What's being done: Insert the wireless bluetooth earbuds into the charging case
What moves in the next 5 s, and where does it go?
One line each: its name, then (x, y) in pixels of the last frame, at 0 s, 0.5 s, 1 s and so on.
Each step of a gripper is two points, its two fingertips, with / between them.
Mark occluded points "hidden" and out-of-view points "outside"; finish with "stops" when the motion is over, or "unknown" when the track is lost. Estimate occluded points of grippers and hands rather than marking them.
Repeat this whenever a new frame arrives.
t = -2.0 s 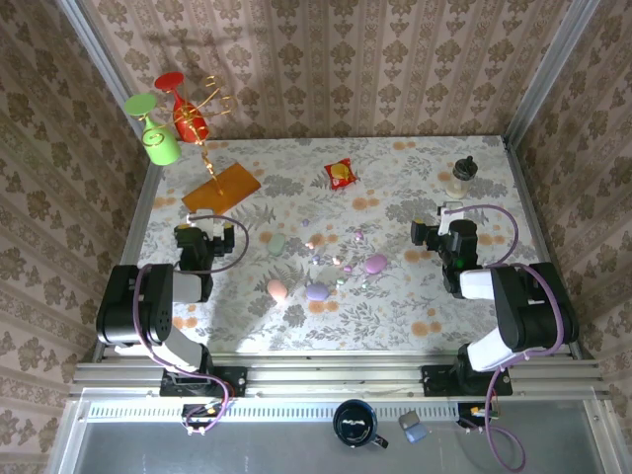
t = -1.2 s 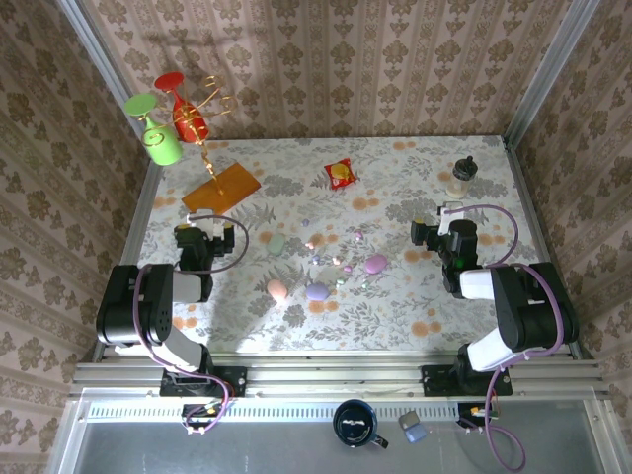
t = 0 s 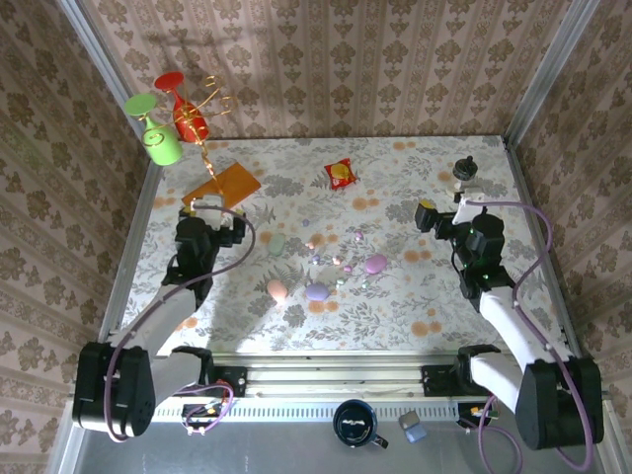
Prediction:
mint green charging case: (276, 244) (276, 244) hidden hidden hidden hidden (329, 259) (333, 258) (338, 257) (343, 240) (343, 224)
robot's left gripper: (198, 208)/(236, 211) (240, 218)/(273, 231) (257, 232)/(285, 243) (267, 243)/(286, 250) (272, 246)/(283, 249) (298, 238)/(307, 246) (333, 253)/(337, 265) (339, 255)/(342, 268) (340, 253)/(343, 269) (324, 229)/(341, 262) (324, 216)/(343, 248)
robot's right gripper: (424, 201)/(460, 199) (381, 231)/(410, 225) (352, 259)/(377, 245) (349, 252)/(375, 239) (352, 244)/(380, 234) (362, 224)/(384, 234) (353, 246)/(364, 255) (347, 253)/(353, 259) (345, 257)/(348, 260) (350, 236)/(351, 241) (351, 220)/(350, 227)

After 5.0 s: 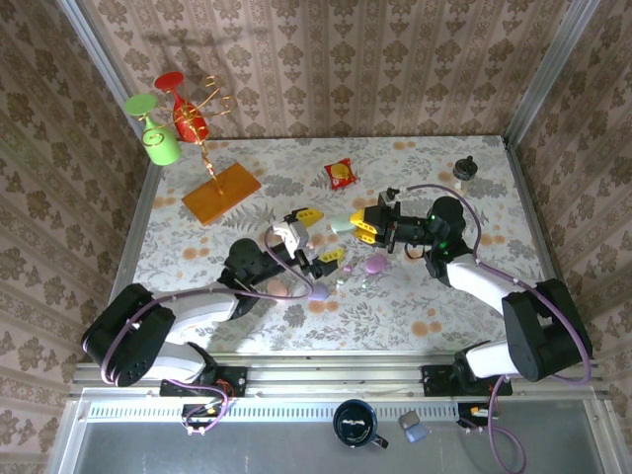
mint green charging case: (343, 224) (330, 220) (329, 220) (328, 220) (327, 220) (326, 221) (325, 222) (326, 222) (326, 231) (330, 241) (335, 245)
robot's left gripper: (324, 216)/(343, 248) (328, 216)/(342, 242) (324, 214)/(337, 235) (326, 216)/(338, 237) (327, 217)/(337, 236) (327, 217)/(336, 234) (326, 217)/(336, 233) (327, 219)/(334, 231) (323, 225)/(329, 237) (333, 243)/(336, 255) (338, 244)/(339, 256)
robot's right gripper: (351, 220)/(350, 226) (338, 216)/(337, 222) (336, 218)/(335, 224) (335, 218)/(334, 224) (334, 217)/(333, 223) (333, 218)/(332, 224) (333, 219)/(332, 225) (333, 217)/(331, 228) (350, 208)/(356, 220) (358, 245)/(374, 222) (342, 265)/(355, 231)

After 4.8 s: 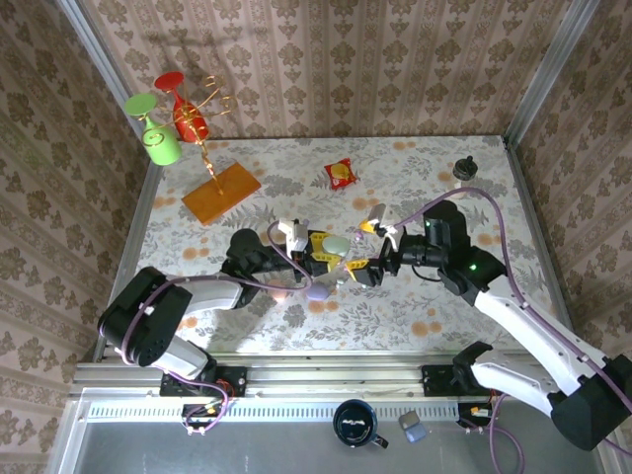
mint green charging case: (336, 245) (335, 244) (332, 243) (330, 248) (326, 248) (322, 249) (319, 248) (313, 243) (305, 237) (299, 233) (272, 221)
robot's left gripper: (338, 244)/(339, 256) (337, 244)/(339, 256) (335, 244)/(337, 256) (331, 249)/(333, 261) (324, 250)/(327, 262) (322, 249)/(326, 261) (321, 248)/(325, 260) (313, 242)/(318, 253) (305, 237)/(311, 248) (302, 234)/(308, 244) (274, 222)/(283, 230)
robot's right gripper: (347, 262)/(361, 227) (340, 253)/(358, 221) (341, 228)/(364, 205) (353, 229)/(377, 205) (368, 248)/(392, 248) (362, 276)/(381, 280) (352, 275)/(370, 278) (349, 285)/(365, 286) (346, 291)/(362, 293) (340, 297)/(356, 298) (345, 283)/(363, 275)

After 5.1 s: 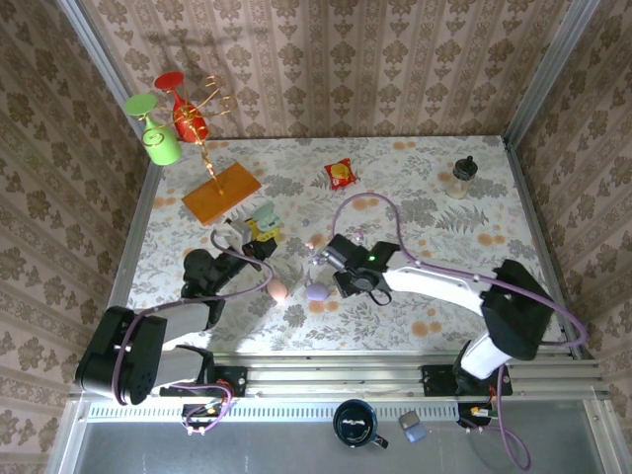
mint green charging case: (266, 218) (263, 217) (261, 217) (265, 221) (281, 232) (297, 242) (301, 246) (306, 252) stops
mint green earbud: hidden hidden hidden hidden hidden hidden (332, 260) (317, 258) (310, 258) stops
robot's left gripper: (268, 220)/(277, 228) (261, 220)/(271, 226) (261, 220)/(271, 227) (263, 221)/(272, 228) (281, 233)/(288, 242) (300, 243)/(304, 255) (302, 246)/(306, 258) (309, 253)/(312, 265) stops
robot's right gripper: (346, 283)/(363, 274) (348, 290)/(358, 280) (351, 292)/(358, 285) (353, 290)/(357, 286) (357, 282)/(363, 279) (355, 275)/(359, 274) (341, 260)/(344, 260) (315, 254)/(318, 253) (313, 258)/(316, 256) (315, 257)/(321, 254) (324, 259)/(338, 250)

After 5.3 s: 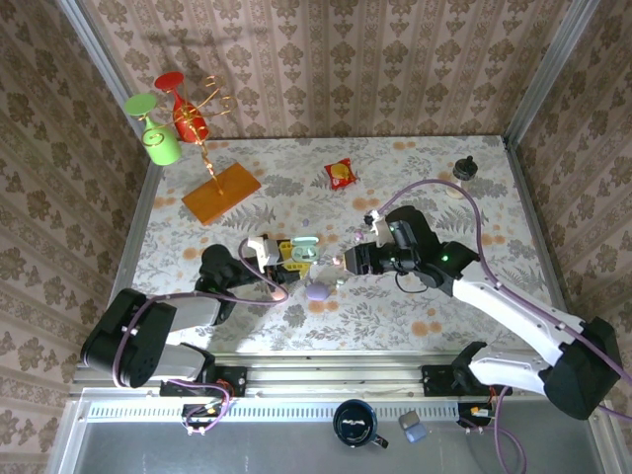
mint green charging case: (305, 250) (297, 242) (294, 240) (292, 238) (276, 229) (259, 220) (253, 217) (254, 217) (254, 217) (254, 217) (271, 220)
mint green earbud: (309, 254) (301, 245) (298, 243) (296, 242) (281, 232) (264, 222) (259, 219) (260, 219) (260, 219) (260, 219) (276, 223)
lavender charging case: (317, 291) (317, 291) (317, 291) (317, 291) (317, 291) (316, 291) (309, 294) (301, 296) stops
robot's left gripper: (306, 250)/(309, 262) (297, 241)/(302, 252) (296, 240)/(301, 251) (293, 239)/(298, 250) (277, 230)/(285, 239) (255, 220)/(264, 227) (254, 220)/(264, 227) (255, 221)/(264, 228) (255, 221)/(264, 228) (255, 221)/(264, 228) (264, 225)/(273, 233)
robot's right gripper: (346, 257)/(361, 254) (340, 277)/(354, 281) (334, 281)/(346, 285) (327, 271)/(339, 274) (333, 271)/(347, 268) (334, 278)/(347, 269) (333, 281)/(343, 272) (331, 280)/(340, 273) (335, 280)/(340, 274) (336, 278)/(340, 274) (350, 272)/(355, 270)

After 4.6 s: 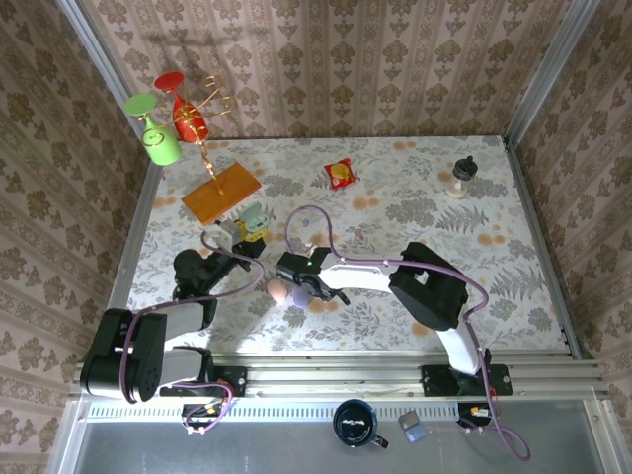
mint green charging case: (254, 217) (277, 221) (300, 226) (319, 228) (331, 227) (339, 226) (340, 225) (339, 225) (335, 228) (332, 236) (332, 234)
mint green earbud: (260, 219) (282, 224) (305, 228) (319, 231) hidden hidden hidden hidden (339, 231) (337, 239) hidden
mint green earbud: hidden hidden hidden (352, 236) (341, 232) (335, 230) (335, 229) (334, 229) (331, 233) (328, 241) hidden
robot's left gripper: (255, 221)/(265, 228) (268, 227)/(276, 235) (300, 232)/(307, 241) (325, 229)/(332, 239) (338, 228)/(344, 238) (342, 229)/(348, 240) (341, 226)/(347, 237) (341, 227)/(347, 237) (334, 228)/(340, 239) (334, 240)/(340, 251) (332, 237)/(338, 248)
robot's right gripper: (338, 279)/(342, 275) (353, 269)/(359, 267) (359, 249)/(364, 250) (353, 230)/(357, 231) (340, 229)/(344, 230) (338, 226)/(341, 227) (338, 227)/(342, 229) (335, 228)/(343, 229) (340, 223)/(350, 224) (328, 216)/(339, 217) (330, 225)/(342, 226)

